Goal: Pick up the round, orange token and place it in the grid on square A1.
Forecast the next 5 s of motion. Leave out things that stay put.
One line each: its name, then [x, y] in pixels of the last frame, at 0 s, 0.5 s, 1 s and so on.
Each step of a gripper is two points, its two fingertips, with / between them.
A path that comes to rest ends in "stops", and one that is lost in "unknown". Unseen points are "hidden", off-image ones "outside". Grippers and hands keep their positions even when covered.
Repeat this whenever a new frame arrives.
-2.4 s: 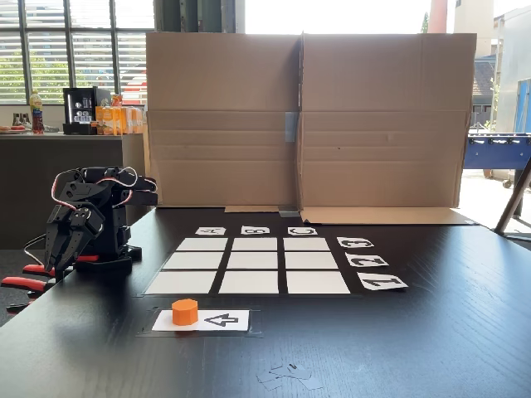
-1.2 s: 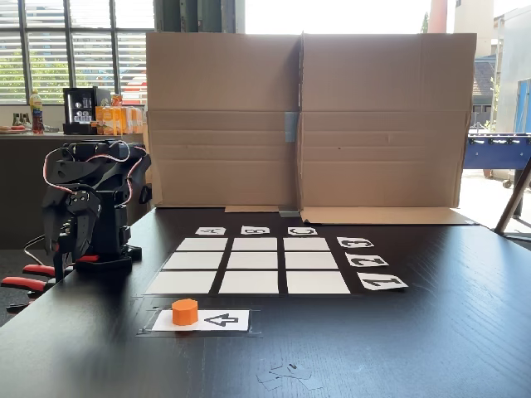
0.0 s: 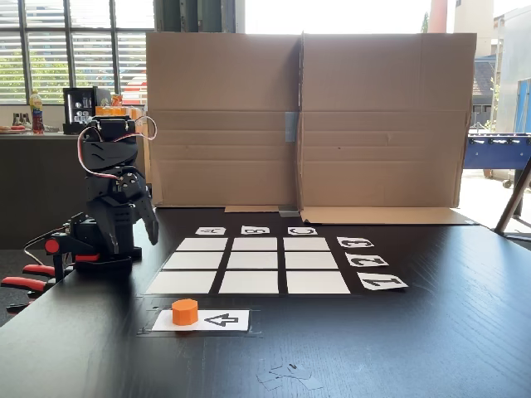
orange token: [185, 312] [185, 312] [185, 312] [185, 312] [185, 312] [185, 312] [185, 312] [183, 312] [182, 311] [182, 309] [182, 294]
black robot gripper: [115, 253]/[154, 245] [154, 268]/[192, 258] [155, 294]/[197, 284] [158, 303]/[204, 293] [158, 313]/[204, 301] [162, 314]/[207, 303] [167, 315]/[210, 304] [166, 317]/[203, 309] [166, 317]/[199, 311] [168, 314]/[199, 308] [168, 300]/[198, 294]

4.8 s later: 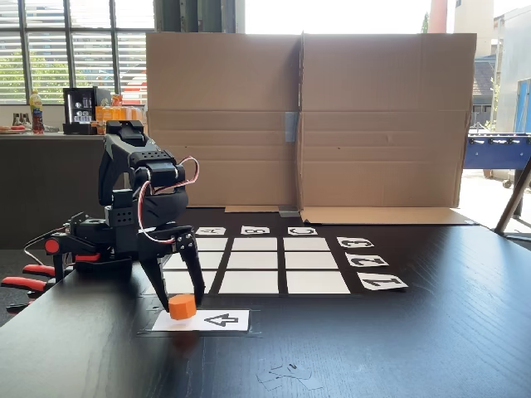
orange token: [182, 307] [182, 275] [182, 244] [180, 239] [178, 240] [175, 250] [174, 266] [175, 275] [178, 275] [181, 275] [183, 274]
black robot gripper: [168, 313]/[198, 307] [168, 282]/[198, 275] [168, 252]/[198, 244] [167, 247]/[194, 239] [167, 248]/[190, 240] [163, 257]/[187, 251] [161, 273]/[185, 266] [163, 280]/[187, 274] [165, 281]/[189, 274] [166, 282]/[198, 270] [168, 279]/[205, 265]

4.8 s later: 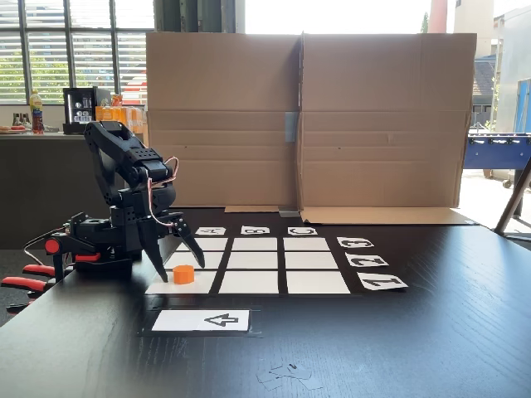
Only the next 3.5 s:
black robot gripper: [166, 282]/[203, 268] [170, 275]/[207, 260] [168, 258]/[207, 241] [129, 224]/[175, 209] [86, 201]/[130, 192] [65, 215]/[96, 211] [60, 250]/[73, 250] [54, 267]/[59, 268]

